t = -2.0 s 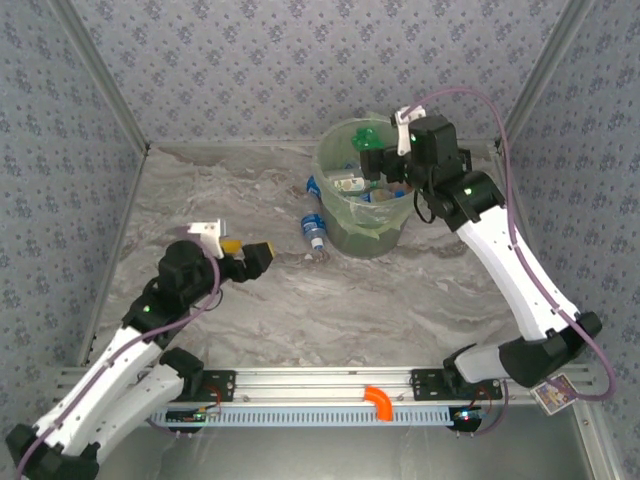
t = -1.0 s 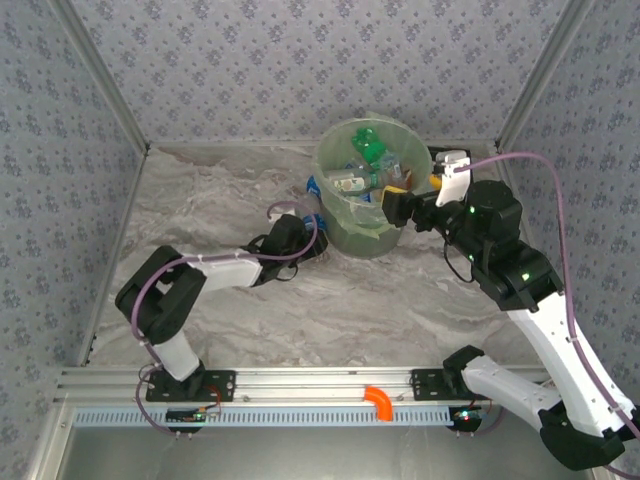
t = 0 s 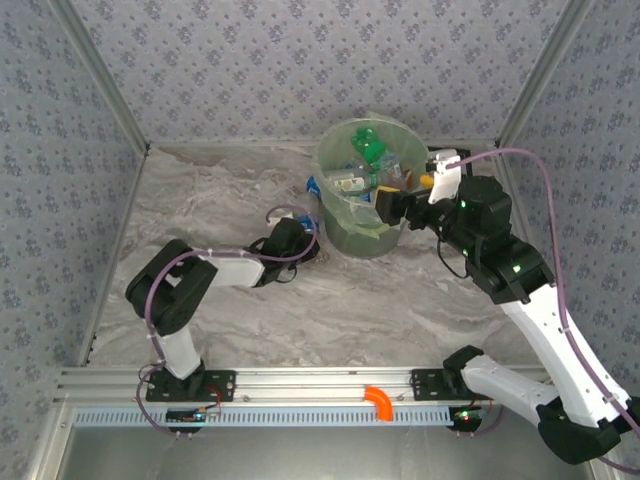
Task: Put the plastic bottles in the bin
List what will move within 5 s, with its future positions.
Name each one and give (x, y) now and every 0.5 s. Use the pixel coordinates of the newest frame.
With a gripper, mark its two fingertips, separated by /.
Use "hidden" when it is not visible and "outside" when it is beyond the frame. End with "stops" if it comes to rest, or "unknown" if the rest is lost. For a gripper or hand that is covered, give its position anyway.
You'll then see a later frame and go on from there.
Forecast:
clear bottle with blue label: (306, 219) (289, 193) (283, 187) (288, 192) (296, 192) (303, 192) (352, 166) (366, 157) (356, 163) (353, 147) (347, 141)
robot's left gripper: (307, 245)/(313, 242) (288, 225)/(295, 224) (277, 222)/(284, 223) (280, 226)/(287, 228) (283, 230)/(290, 233) (275, 226)/(297, 236) (264, 224)/(291, 234) (258, 224)/(289, 233) (251, 223)/(282, 230) (251, 223)/(282, 229) (245, 224)/(277, 229)
robot's right gripper: (381, 188)/(421, 180) (352, 183)/(388, 174) (322, 176)/(352, 168) (300, 174)/(326, 169) (284, 177)/(303, 175) (290, 175)/(305, 175) (357, 136)/(378, 135) (366, 132)/(389, 129) (343, 152)/(364, 147) (347, 131)/(368, 128) (340, 123)/(359, 122)

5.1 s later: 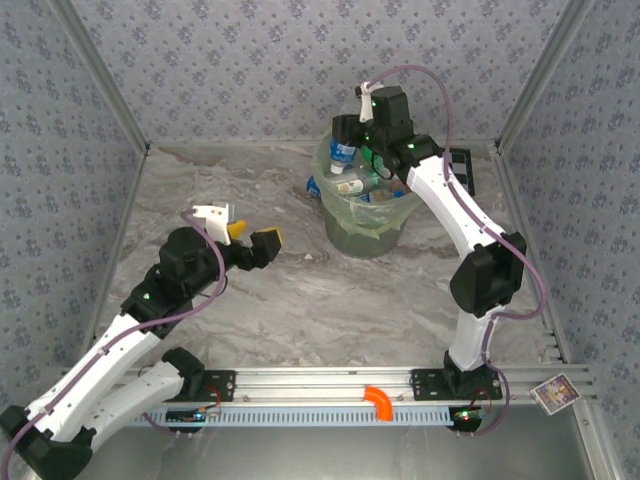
clear bottle with blue label: (345, 141) (348, 144) (350, 160) (350, 173) (341, 171) stops
clear bottle with blue label: (312, 185) (312, 185) (312, 185) (312, 185) (312, 185) (312, 185) (312, 185) (312, 185) (312, 185) (306, 185) (294, 176)
robot's left gripper: (245, 224)/(276, 229) (243, 225)/(275, 230) (246, 230)/(276, 236) (245, 231)/(275, 237) (243, 231)/(274, 237) (240, 232)/(273, 227) (259, 214)/(281, 198) (283, 199)/(299, 179) (296, 190)/(310, 169) (300, 185)/(308, 171) (281, 187)/(289, 174)
robot's right gripper: (339, 123)/(358, 122) (341, 125)/(362, 124) (351, 144)/(370, 145) (334, 155)/(369, 156) (342, 144)/(379, 144) (350, 161)/(387, 159) (373, 179)/(410, 174) (382, 186)/(420, 180) (382, 188)/(421, 181) (384, 186)/(423, 181) (387, 186)/(426, 181)

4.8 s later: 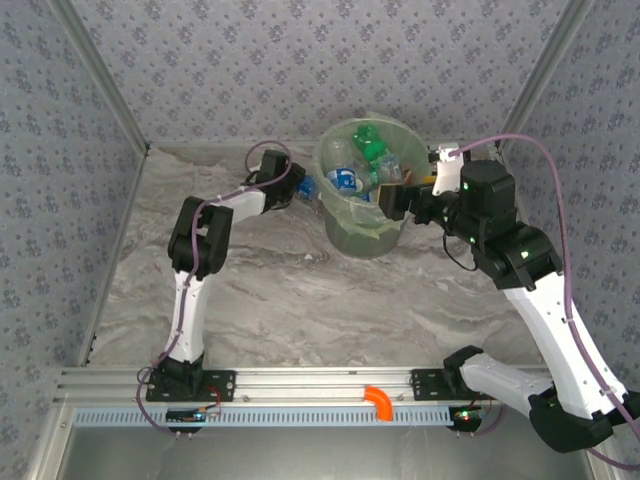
clear bottle with blue label: (302, 185) (281, 162) (289, 159) (304, 155) (344, 150) (383, 144) (413, 143) (404, 157) (399, 167) stops
robot's left gripper: (291, 186)/(299, 173) (267, 164)/(276, 151) (247, 152)/(257, 139) (292, 152)/(304, 140) (352, 129)/(369, 123) (393, 113)/(413, 117) (402, 118)/(420, 127) (402, 131)/(418, 139) (386, 125)/(404, 130) (380, 127)/(411, 137) (368, 103)/(403, 111)
robot's right gripper: (385, 187)/(424, 181) (391, 187)/(430, 182) (393, 191)/(432, 187) (401, 199)/(440, 196) (411, 207)/(451, 204) (420, 215)/(460, 211) (427, 219)/(467, 216) (423, 221)/(463, 219) stops

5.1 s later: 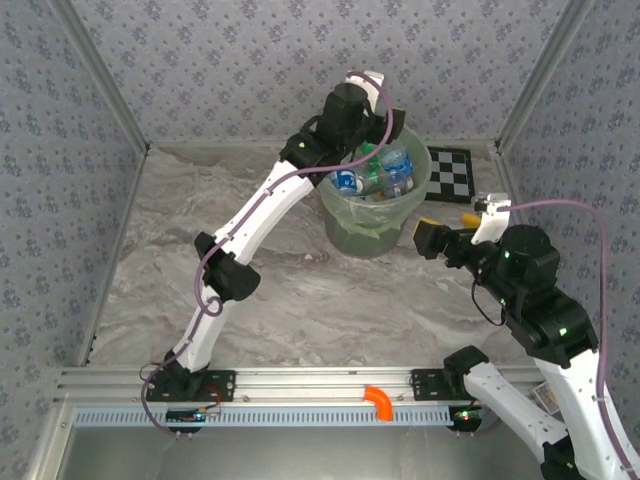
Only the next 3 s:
robot's left gripper: (362, 104)/(394, 111) (357, 124)/(384, 133) (345, 127)/(379, 139) (272, 136)/(316, 143) (173, 220)/(215, 211) (144, 255)/(179, 238) (159, 245)/(193, 233)
robot's right gripper: (421, 218)/(461, 217) (418, 216)/(458, 215) (417, 216)/(456, 215) (417, 219)/(457, 221) (438, 232)/(475, 244) (446, 235)/(481, 246) (442, 232)/(477, 240)

